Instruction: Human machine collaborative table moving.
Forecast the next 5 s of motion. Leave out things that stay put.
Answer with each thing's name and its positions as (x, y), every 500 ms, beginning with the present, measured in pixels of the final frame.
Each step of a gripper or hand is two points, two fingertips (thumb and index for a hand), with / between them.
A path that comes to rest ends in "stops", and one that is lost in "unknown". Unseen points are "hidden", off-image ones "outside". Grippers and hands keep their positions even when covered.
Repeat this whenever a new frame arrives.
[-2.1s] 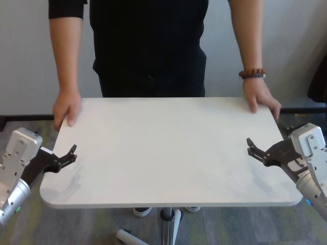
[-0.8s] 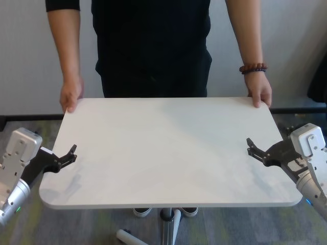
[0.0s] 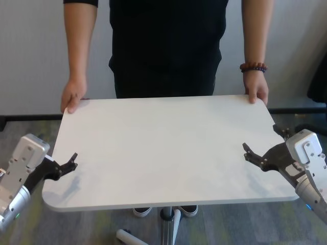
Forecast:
hand on the left: (70, 112)/(62, 113) (80, 108)/(58, 116) (81, 108)/(62, 118) (82, 108)/(66, 120) (82, 108)/(66, 120) (82, 107)/(66, 119) (81, 108)/(66, 120) stops
hand on the right: (252, 103)/(266, 106) (255, 104)/(269, 108) (255, 105)/(269, 109) (255, 105)/(270, 110) (256, 105)/(270, 110) (256, 105)/(271, 110) (256, 104)/(270, 109) stops
robot's left gripper: (39, 132)/(68, 148) (34, 141)/(64, 160) (27, 156)/(57, 178) (24, 169)/(52, 194) (41, 181)/(63, 209) (54, 191)/(74, 220) (61, 192)/(80, 221) (63, 192)/(82, 220) (57, 185)/(77, 213) (56, 182)/(75, 210) (57, 183)/(72, 210)
robot's right gripper: (244, 145)/(272, 129) (243, 158)/(270, 139) (243, 178)/(270, 154) (242, 203)/(265, 174) (245, 222)/(265, 191) (246, 230)/(265, 198) (246, 225)/(261, 194) (244, 221)/(257, 190) (243, 217)/(256, 187) (242, 216)/(254, 186) (239, 216)/(251, 186)

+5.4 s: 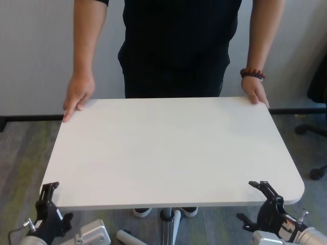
hand on the right: (255, 103)/(269, 108) (255, 103)/(269, 107) (254, 104)/(270, 110) (245, 104)/(263, 113) (233, 104)/(254, 115) (224, 104)/(247, 117) stops
robot's left gripper: (56, 180)/(70, 207) (57, 178)/(70, 204) (58, 176)/(71, 202) (60, 175)/(73, 200) stops
robot's right gripper: (238, 216)/(249, 186) (237, 214)/(248, 184) (236, 211)/(248, 182) (235, 210)/(247, 181) (234, 209)/(245, 180) (237, 208)/(246, 179) (242, 207)/(248, 179) (243, 206)/(247, 179) (242, 205)/(245, 179) (241, 202)/(244, 177) (238, 201)/(242, 177)

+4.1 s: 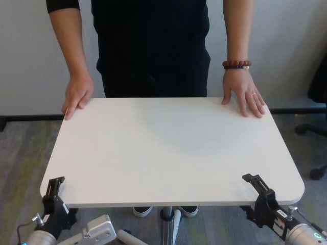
hand on the left: (81, 108)/(66, 119) (81, 108)/(66, 119) (81, 108)/(66, 119) (81, 108)/(66, 119) (80, 108)/(66, 119) (81, 109)/(66, 120) (82, 109)/(63, 119) (82, 109)/(58, 119) (83, 109)/(54, 118) (76, 117)/(53, 123) (67, 127)/(54, 130)
hand on the right: (224, 104)/(246, 116) (224, 104)/(246, 116) (224, 104)/(246, 116) (224, 104)/(246, 116) (223, 103)/(246, 116) (239, 102)/(254, 112) (246, 105)/(261, 113) (250, 108)/(267, 115) (254, 111)/(274, 117) (259, 117)/(277, 122) (265, 123)/(279, 126)
robot's left gripper: (62, 175)/(75, 200) (62, 175)/(75, 200) (62, 175)/(75, 200) (62, 175)/(75, 200) (62, 175)/(75, 200) (62, 175)/(75, 200) (63, 177)/(73, 197) (65, 182)/(71, 193) (66, 185)/(69, 190) stops
robot's right gripper: (242, 204)/(245, 178) (240, 202)/(244, 177) (238, 201)/(242, 177) (238, 200)/(242, 176) (238, 199)/(242, 175) (238, 199)/(242, 175) (238, 198)/(242, 176) (238, 194)/(241, 180) (239, 192)/(241, 183) stops

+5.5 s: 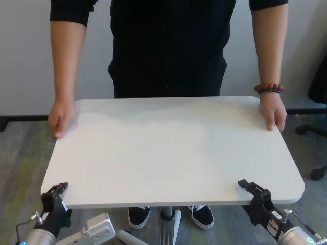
white rolling table: (170, 156) (170, 156) (170, 156) (170, 152) (171, 146) (172, 140) (173, 134) (172, 130) (169, 126) stops
hand on the left: (58, 137)/(55, 136) (58, 139)/(55, 138) (58, 139)/(55, 138) (59, 135)/(56, 134) (61, 127)/(58, 126) (62, 119)/(59, 119) (65, 110)/(62, 111) (65, 105)/(62, 107) (62, 102)/(59, 103) (64, 102)/(60, 103) (66, 102)/(62, 104)
hand on the right: (271, 130)/(281, 131) (272, 134)/(282, 134) (272, 135)/(283, 136) (273, 131)/(283, 132) (276, 125)/(284, 125) (278, 118)/(284, 119) (277, 112)/(284, 113) (274, 108)/(281, 108) (268, 103)/(275, 104) (265, 102)/(272, 103) (263, 103)/(270, 103)
robot's left gripper: (67, 186)/(69, 191) (67, 186)/(69, 191) (67, 185)/(69, 190) (67, 179)/(69, 183) (68, 170)/(70, 174) (71, 161)/(73, 165) (73, 152)/(75, 156) (71, 149)/(72, 153) (69, 148)/(70, 152) (70, 147)/(72, 150) (72, 146)/(74, 149)
robot's right gripper: (239, 192)/(241, 183) (239, 192)/(241, 183) (238, 192)/(240, 184) (236, 190)/(237, 181) (233, 183)/(234, 174) (228, 174)/(229, 166) (223, 165)/(224, 156) (218, 157)/(219, 148) (214, 151)/(215, 143) (213, 148)/(214, 140) (212, 148)/(213, 140)

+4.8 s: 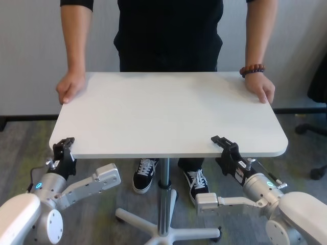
hand on the left: (65, 102)/(62, 104) (66, 103)/(62, 104) (67, 103)/(63, 105) (68, 104)/(64, 105) (69, 105)/(65, 106) (69, 106)/(65, 107) (70, 105)/(66, 107) (72, 103)/(66, 107) (95, 80)/(91, 86) (118, 57)/(115, 65) (141, 71)/(136, 84)
hand on the right: (264, 103)/(270, 103) (262, 103)/(269, 104) (262, 103)/(269, 104) (261, 103)/(268, 104) (261, 104)/(268, 104) (260, 104)/(267, 104) (259, 103)/(268, 104) (256, 102)/(268, 103) (238, 83)/(246, 84) (220, 64)/(224, 66) (218, 57)/(219, 59)
robot's left gripper: (72, 146)/(73, 149) (73, 147)/(74, 150) (74, 149)/(75, 152) (75, 150)/(76, 153) stops
robot's right gripper: (213, 148)/(213, 140) (210, 149)/(211, 141) (208, 153)/(208, 145) (206, 155)/(206, 147) stops

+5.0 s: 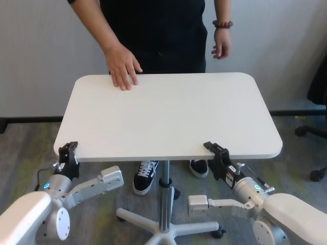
hand on the left: (141, 71)/(136, 84) (139, 76)/(136, 85) (138, 72)/(134, 83) (100, 87)/(92, 91) (76, 96)/(66, 96) (76, 95)/(66, 95) (77, 94)/(67, 94) (79, 91)/(68, 92) (82, 87)/(69, 88) (86, 83)/(70, 85) (94, 80)/(76, 84)
hand on the right: (218, 57)/(219, 59) (228, 58)/(228, 60) (246, 64)/(244, 67) (255, 81)/(257, 82) (259, 90)/(263, 90) (258, 90)/(262, 90) (259, 91)/(263, 90) (258, 90)/(263, 90) (255, 89)/(262, 90) (252, 88)/(262, 89) (250, 87)/(261, 89)
robot's left gripper: (77, 152)/(78, 155) (77, 152)/(78, 155) (77, 152)/(78, 155) (77, 150)/(79, 157) (75, 146)/(80, 162) (76, 142)/(82, 165) (76, 141)/(83, 165) (73, 141)/(83, 165) (67, 136)/(86, 158) (62, 125)/(87, 145) (62, 137)/(88, 156)
robot's right gripper: (206, 157)/(206, 149) (206, 157)/(206, 149) (206, 158)/(206, 148) (205, 161)/(206, 145) (205, 164)/(207, 143) (205, 164)/(207, 142) (205, 166)/(207, 144) (204, 171)/(207, 148) (192, 175)/(203, 148) (181, 168)/(199, 139) (183, 180)/(201, 151)

